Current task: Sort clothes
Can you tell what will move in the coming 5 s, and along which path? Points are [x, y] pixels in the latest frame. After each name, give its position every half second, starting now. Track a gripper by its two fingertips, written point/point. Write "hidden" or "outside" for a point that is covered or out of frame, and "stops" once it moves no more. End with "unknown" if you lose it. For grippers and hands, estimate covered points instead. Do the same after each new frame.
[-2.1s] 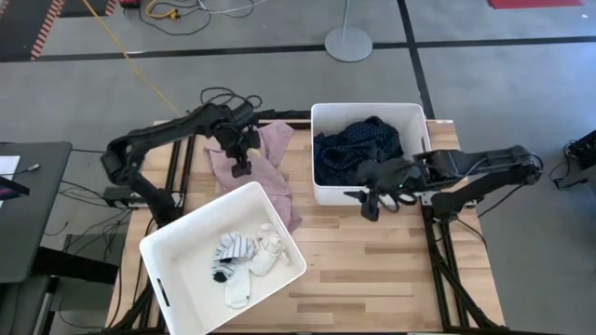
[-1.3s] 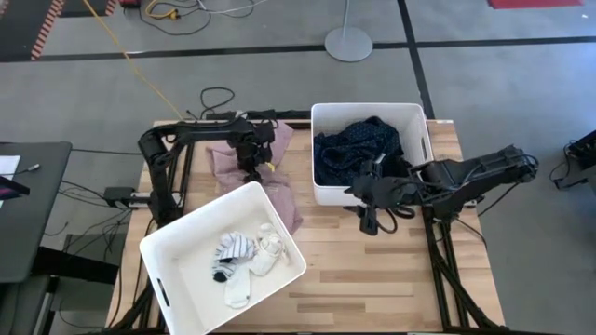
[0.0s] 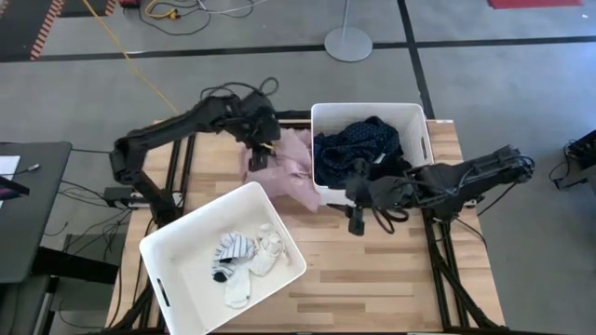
pink garment: [282, 168] [277, 168] [271, 168] [283, 161] [320, 144] [358, 127] [362, 138] [358, 147] stops
white plastic bin: [223, 260] [223, 260] [223, 260] [223, 260] [223, 260] [223, 260] [223, 260] [223, 260] [223, 259] [223, 257] [222, 247]
striped socks: [231, 254] [231, 254] [231, 254] [231, 254] [231, 254] [231, 254] [231, 254] [231, 254] [231, 253] [232, 251] [230, 240]
white sock: [237, 285] [237, 285] [237, 285] [237, 285] [237, 285] [237, 285] [237, 285] [237, 285] [238, 283] [239, 281] [237, 267]
robot's left gripper: [276, 154]/[276, 155] [278, 153]/[277, 154] [281, 165]/[281, 166] [287, 168]/[286, 169] [298, 141]/[297, 146] [300, 139]/[299, 146] [294, 161]/[292, 171] [274, 199]/[270, 208] [241, 196]/[238, 207] [223, 179]/[224, 197] [225, 198]/[225, 206]
robot's right gripper: [328, 206]/[330, 189] [295, 184]/[300, 166] [271, 178]/[277, 160] [271, 162]/[271, 161] [312, 120]/[312, 120] [374, 102]/[374, 102] [382, 125]/[382, 125] [372, 135]/[373, 135] [368, 146]/[368, 146] stops

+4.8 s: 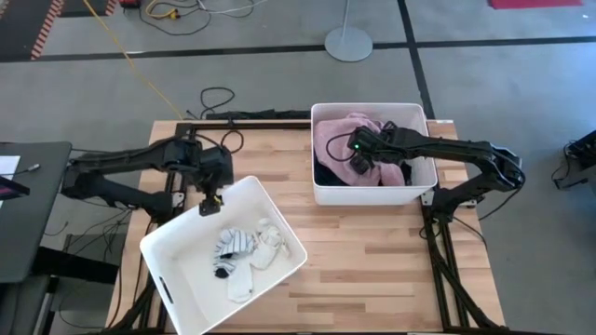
white plastic bin: [223, 256] [221, 233] [218, 209] [233, 191] [250, 172] [243, 197] [231, 232] [224, 254] [226, 258] stops
striped socks: [233, 249] [225, 225] [217, 201] [229, 189] [248, 174] [237, 199] [218, 234] [205, 256] stops
cream socks: [268, 245] [253, 234] [237, 223] [246, 212] [269, 197] [260, 226] [242, 267] [230, 292] stops
white sock: [240, 279] [233, 248] [225, 217] [236, 199] [259, 182] [250, 204] [232, 237] [221, 257] stops
robot's left gripper: [222, 188]/[223, 204] [228, 203]/[228, 203] [227, 159]/[227, 159] [230, 135]/[230, 135] [237, 104]/[237, 104] [243, 143]/[243, 143] [251, 187]/[251, 187] [255, 209]/[255, 209] [261, 205]/[260, 214] [265, 180]/[262, 195] [259, 147]/[258, 164]
robot's right gripper: [367, 147]/[367, 146] [364, 147]/[366, 146] [363, 154]/[368, 150] [364, 160]/[366, 157] [363, 164]/[366, 161] [359, 152]/[366, 146] [364, 153]/[372, 145] [370, 145]/[379, 137] [383, 161]/[390, 152] [387, 157]/[391, 146] [349, 159]/[356, 148]

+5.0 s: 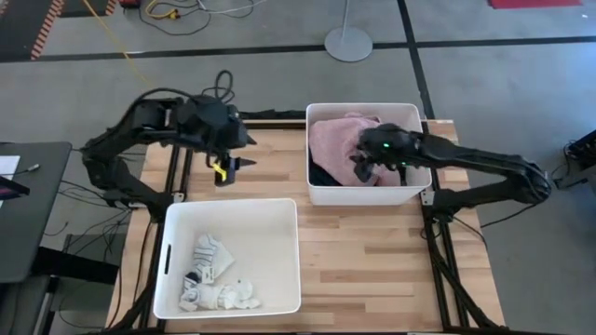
robot's left gripper: [257, 146]/[257, 164] [228, 133]/[230, 151] [211, 127]/[218, 142] [219, 116]/[228, 128] [229, 119]/[235, 128] [232, 124]/[238, 133] [227, 122]/[233, 130] [225, 120]/[231, 129] [222, 131]/[228, 137] [216, 134]/[223, 141] [213, 142]/[219, 150]
robot's right gripper: [349, 158]/[356, 148] [342, 150]/[349, 140] [374, 170]/[374, 154] [378, 244]/[372, 227] [370, 271]/[366, 256] [361, 263]/[358, 249] [361, 236]/[359, 227] [353, 221]/[352, 212] stops

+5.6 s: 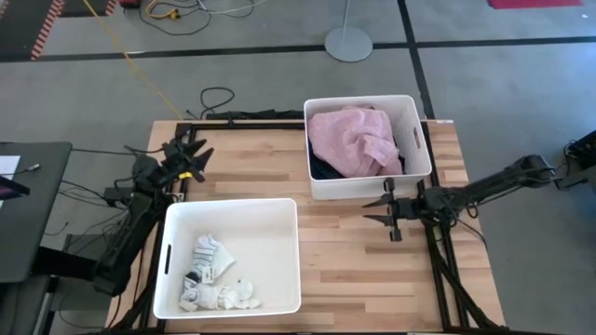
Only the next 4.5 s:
robot's right gripper: [362, 216]/[361, 207] [373, 213]/[372, 204] stops

